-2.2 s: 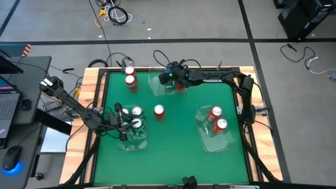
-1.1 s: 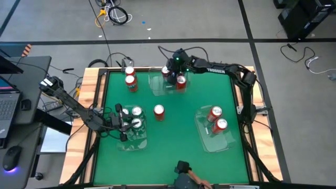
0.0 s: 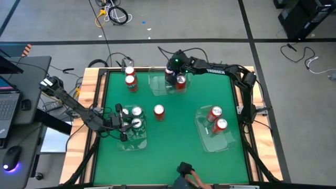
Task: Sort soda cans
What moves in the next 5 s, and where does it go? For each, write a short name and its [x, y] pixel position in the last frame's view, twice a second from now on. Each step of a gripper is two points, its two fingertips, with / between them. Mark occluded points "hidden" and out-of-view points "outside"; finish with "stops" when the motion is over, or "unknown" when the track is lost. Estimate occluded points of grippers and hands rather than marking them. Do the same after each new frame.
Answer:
red soda can: [159, 113] [159, 113] [159, 113] [159, 113] [159, 112] hidden hidden hidden hidden hidden [171, 83]
robot's right gripper: [166, 75]/[170, 66] [159, 77]/[162, 67] [156, 114]/[156, 107] [154, 113]/[157, 100] [155, 116]/[158, 103] [156, 114]/[158, 105] [158, 87]/[163, 79] [164, 81]/[169, 74] [166, 84]/[171, 78] [166, 85]/[172, 77] [164, 82]/[171, 73]

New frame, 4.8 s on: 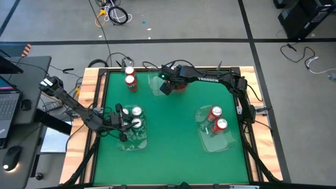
robot's left gripper: [138, 117]/[139, 122] [134, 111]/[135, 116] [125, 108]/[125, 110] stops
robot's right gripper: [166, 84]/[173, 75] [153, 85]/[160, 75] [130, 88]/[137, 79] [127, 85]/[135, 77] [127, 82]/[136, 75] [127, 83]/[134, 76] [127, 85]/[134, 78] [127, 86]/[133, 79] [129, 87]/[132, 83] [124, 87]/[131, 80] [125, 88]/[133, 80]

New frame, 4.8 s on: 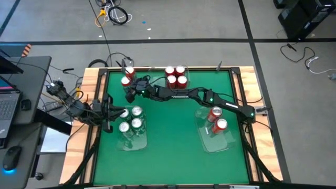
robot's left gripper: [125, 109]/[125, 111] [125, 109]/[125, 111] [125, 109]/[125, 111] [125, 110]/[125, 112] [125, 109]/[125, 112] [125, 109]/[125, 112] [122, 104]/[122, 105] [118, 98]/[118, 98] [114, 94]/[114, 94] [119, 95]/[119, 95] [124, 91]/[124, 91]
robot's right gripper: [124, 88]/[132, 80] [125, 84]/[131, 78] [125, 86]/[130, 81] [125, 86]/[129, 81] [123, 85]/[130, 76] [124, 84]/[131, 76] [130, 85]/[134, 78] [139, 82]/[139, 82] [137, 95]/[137, 95] [136, 112]/[136, 112] [154, 107]/[154, 107]

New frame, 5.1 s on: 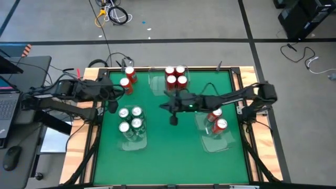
robot's left gripper: [125, 92]/[125, 92] [124, 94]/[125, 95] [123, 83]/[127, 89] [118, 75]/[124, 81] [119, 76]/[126, 81] [120, 78]/[126, 83] [121, 78]/[128, 83] [119, 79]/[126, 84] stops
robot's right gripper: [159, 106]/[159, 106] [167, 105]/[167, 105] [167, 106]/[167, 106] [167, 107]/[167, 107] [167, 109]/[167, 109] [167, 110]/[167, 110] stops

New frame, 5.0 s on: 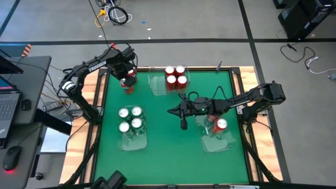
red soda can: [127, 86] [128, 85] [128, 84] [127, 84] [127, 84] [141, 82] [154, 99] [159, 115] [160, 123] [160, 126] [160, 126]
robot's left gripper: [121, 80]/[128, 86] [122, 79]/[129, 85] [122, 78]/[129, 83] [123, 79]/[129, 84] [122, 77]/[127, 82] [133, 73]/[137, 78] [148, 91]/[150, 99] [157, 115]/[157, 123] [160, 120]/[159, 128] [158, 118]/[158, 129] [159, 115]/[158, 126]
robot's right gripper: [168, 112]/[168, 112] [168, 112]/[168, 112] [168, 112]/[168, 112] [168, 113]/[168, 113] [168, 113]/[168, 113] [171, 111]/[171, 111] [182, 105]/[182, 105] stops

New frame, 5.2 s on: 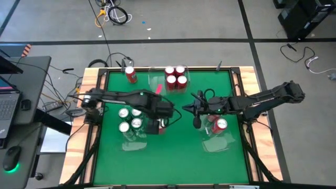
red soda can: [160, 126] [160, 126] [160, 126] hidden hidden [189, 124] [204, 124] [205, 124] [202, 121] hidden hidden
robot's left gripper: [158, 113]/[157, 121] [155, 114]/[155, 116] [145, 112]/[145, 114] [142, 114]/[141, 116] [143, 114]/[143, 116] stops
robot's right gripper: [182, 108]/[182, 108] [172, 120]/[172, 115] [160, 127]/[162, 115] [156, 133]/[158, 119] [158, 132]/[160, 123] [182, 128]/[187, 118] [200, 126]/[207, 118] [202, 125]/[210, 120] [197, 116]/[205, 111] [196, 111]/[204, 107] [195, 111]/[204, 107]

